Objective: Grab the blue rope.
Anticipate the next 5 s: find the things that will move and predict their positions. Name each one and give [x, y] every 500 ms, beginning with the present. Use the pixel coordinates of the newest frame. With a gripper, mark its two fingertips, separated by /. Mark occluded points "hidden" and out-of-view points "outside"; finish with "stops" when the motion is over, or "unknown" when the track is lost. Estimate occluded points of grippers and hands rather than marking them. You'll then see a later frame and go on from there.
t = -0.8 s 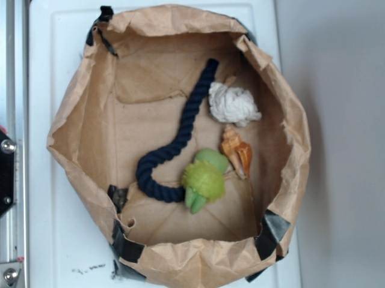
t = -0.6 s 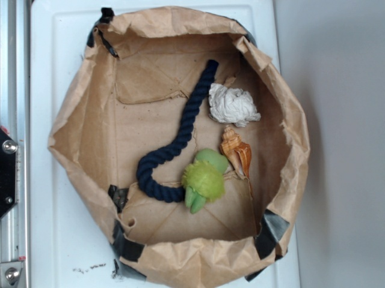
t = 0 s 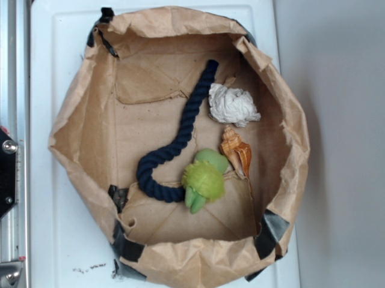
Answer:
green plush toy: [205, 178] [205, 178] [205, 178] [205, 178] [205, 178] [205, 178] [206, 179] [209, 183] stops
orange conch shell: [236, 152] [236, 152] [236, 152] [236, 152] [236, 152] [237, 152] [238, 152] [246, 150] [251, 150] stops
crumpled white paper: [233, 105] [233, 105] [233, 105] [233, 105] [233, 105] [233, 105] [233, 105] hidden hidden hidden [241, 101]
black robot gripper: outside [81, 169]/[86, 115] [107, 161]/[112, 108] [134, 152]/[138, 101] [146, 146]/[149, 97] [164, 144]/[166, 99] [196, 138]/[196, 96] [214, 138]/[213, 96] [221, 138]/[219, 97] [221, 139]/[217, 99] [216, 139]/[198, 102]

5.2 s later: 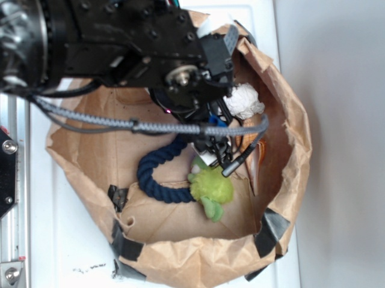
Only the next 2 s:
black robot gripper: [214, 139]/[189, 103] [214, 133]/[186, 103] [212, 129]/[182, 105] [208, 125]/[185, 109] [207, 124]/[191, 114]

